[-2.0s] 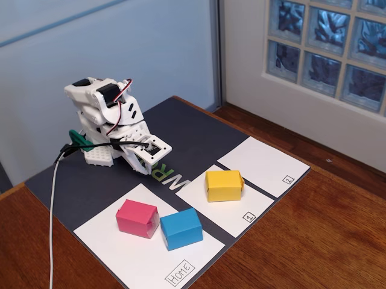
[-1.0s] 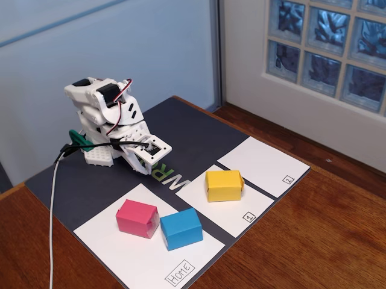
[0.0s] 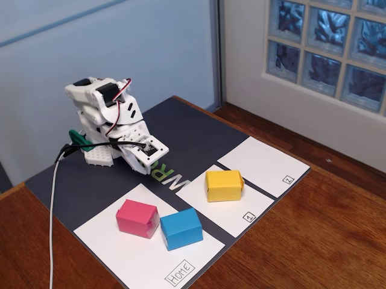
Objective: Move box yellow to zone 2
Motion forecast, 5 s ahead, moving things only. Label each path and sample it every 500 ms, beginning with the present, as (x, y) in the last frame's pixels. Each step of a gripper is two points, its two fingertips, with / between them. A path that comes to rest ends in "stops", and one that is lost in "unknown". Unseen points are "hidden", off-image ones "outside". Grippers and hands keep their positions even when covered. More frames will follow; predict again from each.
gripper: (143, 173)/(143, 173) (149, 167)/(149, 167) (176, 161)/(176, 161) (209, 167)/(209, 171) (217, 165)/(217, 165) (221, 160)/(221, 160) (220, 158)/(222, 187) (217, 156)/(218, 186) (214, 160)/(213, 188) (212, 168)/(210, 196) (216, 180)/(214, 208)

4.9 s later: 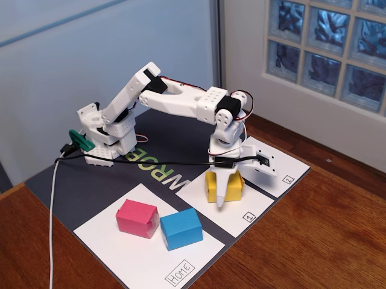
yellow box: (224, 186) (224, 184) (223, 178) (227, 190) (221, 153) (221, 134) (232, 137) (255, 144) (257, 146) (250, 149) (253, 150)
gripper: (217, 178)/(214, 207) (217, 183)/(215, 198) (216, 176)/(214, 191) (224, 187)/(216, 201) (222, 152)/(212, 165) (219, 137)/(208, 148) (238, 140)/(227, 151) (262, 148)/(251, 159) (267, 148)/(256, 159) (254, 152)/(242, 161) (257, 154)/(245, 163)

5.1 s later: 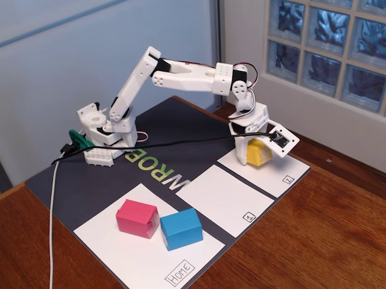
gripper: (261, 154)/(248, 164) (266, 153)/(249, 167) (266, 153)/(246, 170) (269, 138)/(249, 157) (255, 128)/(237, 145) (228, 130)/(222, 136) (191, 143)/(191, 143) (158, 154)/(158, 154) (144, 162)/(144, 162) (147, 176)/(147, 176) (146, 171)/(146, 171)

